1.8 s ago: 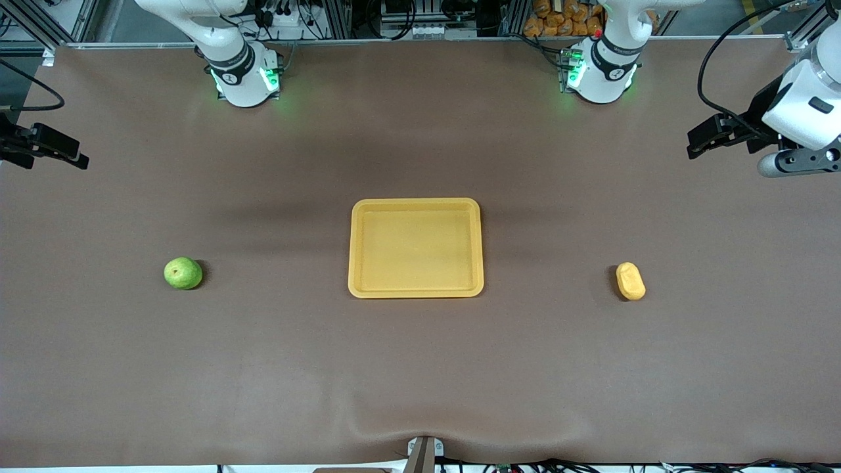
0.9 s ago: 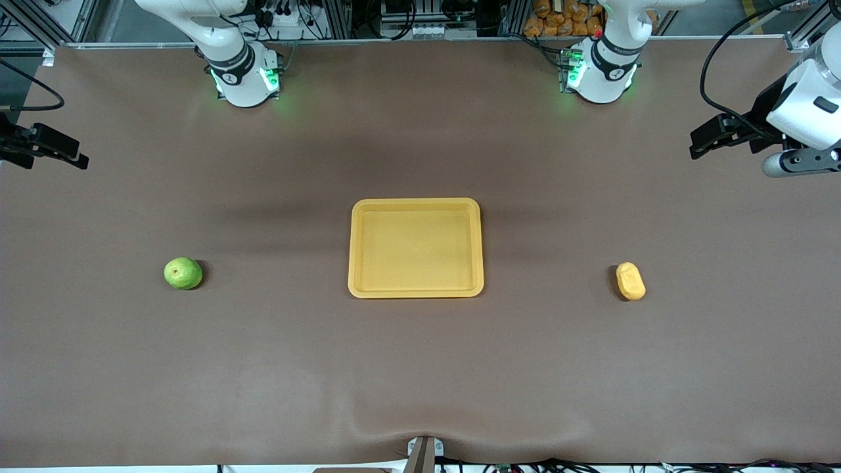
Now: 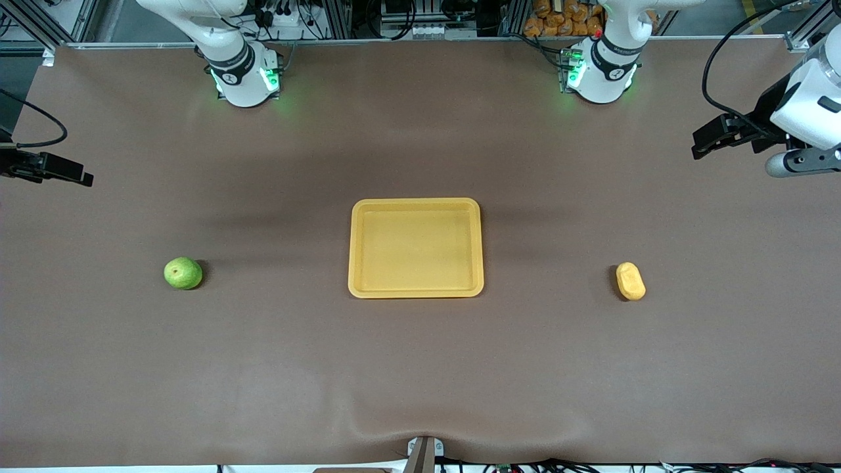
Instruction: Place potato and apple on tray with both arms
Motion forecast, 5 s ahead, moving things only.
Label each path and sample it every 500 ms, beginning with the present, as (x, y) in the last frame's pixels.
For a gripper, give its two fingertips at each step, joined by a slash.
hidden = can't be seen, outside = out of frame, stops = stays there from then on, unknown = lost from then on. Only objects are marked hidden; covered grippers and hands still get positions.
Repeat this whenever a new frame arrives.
green apple: (183, 273) (183, 273) (183, 273) (183, 273) (183, 273) (183, 273) (183, 273) (187, 274) (187, 274) (187, 271) (228, 265)
yellow potato: (631, 281) (631, 281) (631, 281) (631, 281) (631, 281) (631, 281) (631, 281) (631, 281) (630, 283) (624, 284) (574, 272)
robot's left gripper: (701, 159)/(758, 152) (702, 162)/(757, 155) (683, 197)/(734, 190) (666, 236)/(713, 231) (645, 258)/(687, 254) (634, 281)/(672, 277) (623, 285)/(659, 281) (619, 284)/(654, 280) (625, 283)/(643, 281) (618, 286)/(638, 284) (553, 268)/(574, 267)
robot's right gripper: (45, 178)/(91, 181) (60, 190)/(104, 193) (79, 204)/(121, 207) (102, 224)/(142, 227) (135, 247)/(170, 251) (152, 257)/(186, 260) (157, 266)/(190, 269) (169, 277)/(195, 281) (171, 273)/(198, 275) (163, 278)/(195, 276) (213, 273)/(246, 263)

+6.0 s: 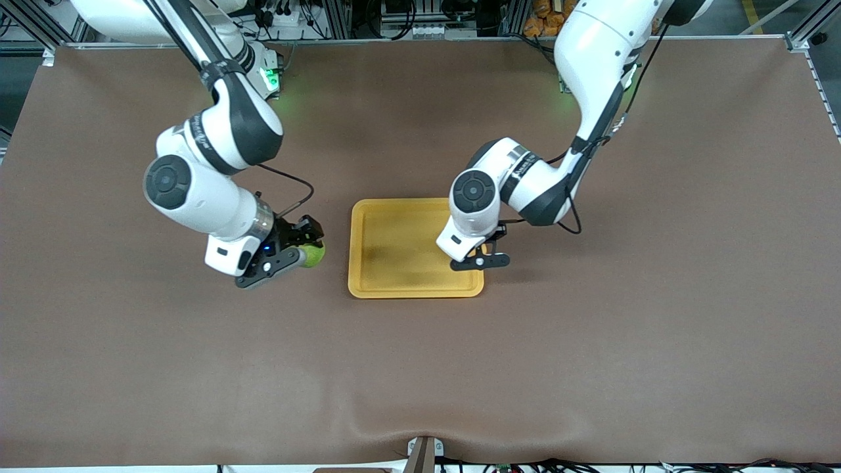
green apple: (307, 252) (331, 247) (349, 245) (363, 243) (371, 240) (377, 236) stops
yellow potato: (478, 248) (467, 247) (463, 247) (461, 247) (461, 247) hidden (461, 247) stops
robot's left gripper: (466, 243)/(485, 241) (455, 243)/(474, 242) (451, 245)/(469, 244) (453, 246)/(471, 245) (450, 250)/(478, 247) (478, 272)/(516, 265) (546, 278)/(589, 271) (603, 259)/(651, 253) (648, 238)/(700, 236) (684, 205)/(738, 203) (693, 176)/(749, 174)
robot's right gripper: (289, 259)/(319, 244) (315, 255)/(343, 238) (340, 254)/(366, 237) (352, 251)/(377, 234) (360, 246)/(384, 229) (366, 242)/(389, 225) (366, 242)/(389, 225) (363, 243)/(390, 223) (355, 253)/(386, 231) (276, 260)/(314, 243) (165, 257)/(207, 247)

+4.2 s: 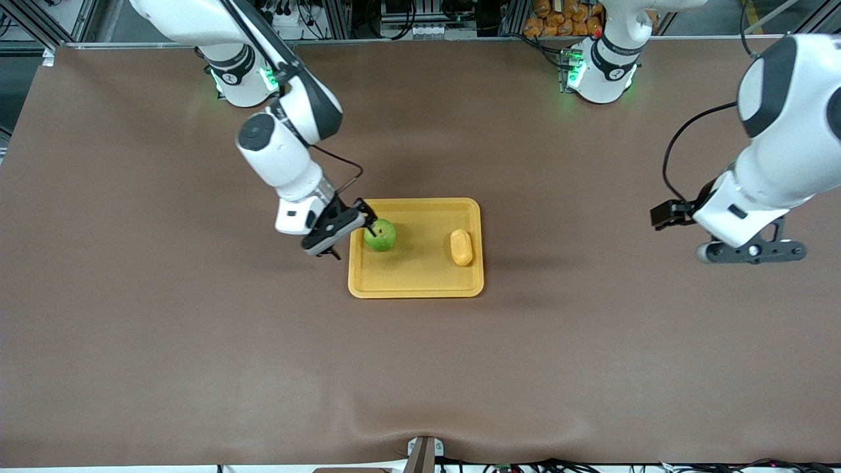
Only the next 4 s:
robot's left gripper: (663, 229)/(716, 227) (686, 193)/(741, 192) (700, 166)/(756, 164) (702, 139)/(759, 137) (709, 141)/(767, 139) (713, 146)/(770, 143) stops
robot's right gripper: (339, 256)/(372, 235) (235, 262)/(274, 247) (138, 248)/(182, 238) (58, 198)/(105, 193) (20, 161)/(71, 158) stops

